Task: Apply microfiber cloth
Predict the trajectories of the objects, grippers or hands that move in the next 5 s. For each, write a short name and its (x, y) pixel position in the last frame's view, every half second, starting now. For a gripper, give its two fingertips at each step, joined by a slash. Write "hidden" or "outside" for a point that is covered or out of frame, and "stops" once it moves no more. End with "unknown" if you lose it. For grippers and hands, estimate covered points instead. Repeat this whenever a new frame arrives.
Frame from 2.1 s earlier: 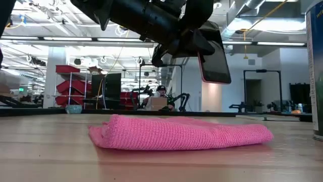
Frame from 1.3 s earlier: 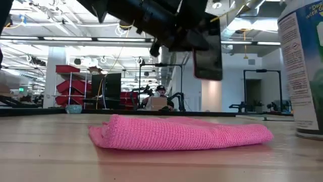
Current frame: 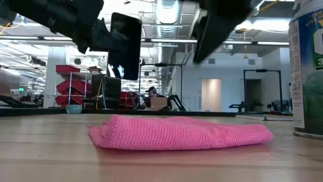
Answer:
pink microfiber cloth: (181, 133) (181, 133) (178, 132) (162, 124) (144, 60) (135, 27) (131, 25) (132, 16) (133, 8) (131, 16) (129, 23)
smartphone in pink case: (125, 47) (121, 52) (117, 48) (116, 48) (119, 41) (126, 26) (127, 23) (128, 25) (127, 34) (129, 28) (130, 16)
left gripper: (127, 48)/(126, 48) (124, 54)/(122, 53) (121, 52)/(119, 51) (119, 51)/(117, 50) (121, 42)/(120, 42) (127, 25)/(126, 26) (128, 22)/(127, 23) (129, 23)/(128, 24) (130, 33)/(129, 33) (130, 27)/(129, 27) (131, 16)/(130, 17)
right gripper: (197, 63)/(194, 61) (176, 98)/(174, 96) (171, 115)/(168, 112) (161, 119)/(159, 117) (147, 51)/(148, 49) (134, 16)/(136, 14) (131, 15)/(133, 13) (129, 5)/(130, 4) (133, 1)/(134, 0) (134, 9)/(135, 7) (132, 17)/(133, 15)

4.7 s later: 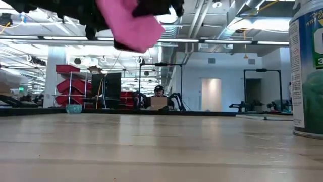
pink microfiber cloth: (129, 23) (128, 23) (129, 28) (132, 20) (136, 7) (138, 5) (139, 7) (140, 7) (141, 7) (170, 28) (206, 51)
smartphone in pink case: (130, 21) (130, 12) (131, 8) (132, 6) (131, 10) (131, 12) (131, 9) (131, 10) (131, 15) (129, 13) (128, 11)
left gripper: (131, 20)/(130, 21) (131, 13)/(130, 14) (132, 9)/(131, 10) (132, 9)/(131, 10) (132, 12)/(131, 13) (132, 13)/(131, 14) (132, 11)/(131, 12) (132, 12)/(131, 13) (132, 16)/(131, 17) (130, 15)/(129, 16) (130, 14)/(129, 15)
right gripper: (133, 14)/(134, 12) (131, 19)/(132, 17) (132, 25)/(133, 23) (133, 14)/(134, 12) (135, 2)/(136, 1) (137, 0)/(138, 0) (137, 0)/(139, 0) (138, 0)/(140, 0) (140, 0)/(141, 0) (170, 20)/(172, 19) (207, 41)/(208, 40)

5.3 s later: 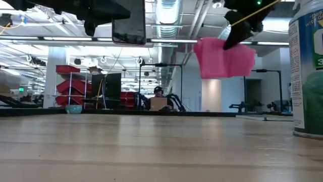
pink microfiber cloth: (224, 58) (235, 106) (187, 112) (185, 114) stops
smartphone in pink case: (129, 12) (129, 13) (128, 15) (128, 15) (128, 17) (127, 22) (123, 23) (121, 27) (126, 53) (131, 44) (129, 30)
left gripper: (130, 15)/(129, 16) (130, 16)/(129, 17) (130, 17)/(129, 18) (130, 17)/(129, 18) (130, 18)/(128, 19) (129, 22)/(127, 23) (121, 24)/(122, 26) (119, 27)/(120, 35) (122, 48)/(120, 53) (129, 39)/(125, 43) (130, 25)/(126, 30)
right gripper: (224, 49)/(226, 48) (231, 100)/(232, 98) (186, 116)/(184, 113) (181, 106)/(178, 102) (162, 71)/(170, 82) (167, 42)/(170, 47) (182, 23)/(184, 26) (185, 8)/(187, 11) (188, 53)/(187, 56) (166, 40)/(166, 46) (153, 21)/(152, 30)

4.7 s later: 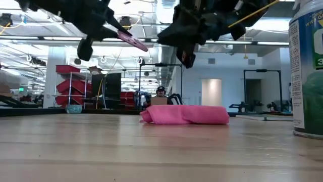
smartphone in pink case: (132, 41) (126, 23) (128, 19) (126, 9) (125, 8) (127, 5) (128, 2) stops
left gripper: (132, 35)/(128, 39) (129, 18)/(126, 24) (130, 14)/(127, 20) (129, 7)/(127, 14) (128, 5)/(127, 13) (130, 2)/(128, 10) (131, 0)/(129, 8) (131, 0)/(129, 8) (132, 0)/(130, 8) (131, 1)/(129, 9) (130, 0)/(128, 7)
right gripper: (157, 35)/(157, 42) (149, 11)/(149, 21) (145, 0)/(138, 18) (145, 11)/(142, 29) (143, 3)/(139, 21) (142, 3)/(138, 21) (139, 2)/(137, 20) (139, 2)/(136, 20) (138, 3)/(135, 20) (127, 1)/(119, 14) (128, 0)/(117, 7)

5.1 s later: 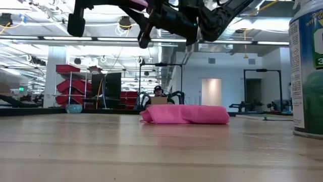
smartphone in pink case: (128, 1) (127, 1) (126, 3) (124, 5) (124, 5) (129, 4) (137, 2) (146, 2) (153, 3) stops
left gripper: (130, 0)/(128, 6) (129, 0)/(127, 7) (128, 1)/(126, 9) (127, 1)/(124, 9) (124, 0)/(123, 5) (121, 0)/(123, 2) outside outside outside outside outside
right gripper: (129, 0)/(118, 5) (131, 0)/(123, 8) (132, 2)/(127, 11) (131, 3)/(129, 11) (131, 1)/(129, 5) (130, 0)/(128, 0) outside outside outside outside outside

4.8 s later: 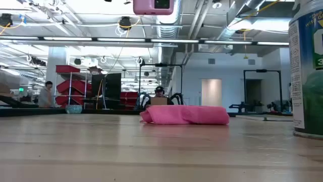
smartphone in pink case: (154, 2) (154, 1) (153, 1) (159, 0) (161, 1) stops

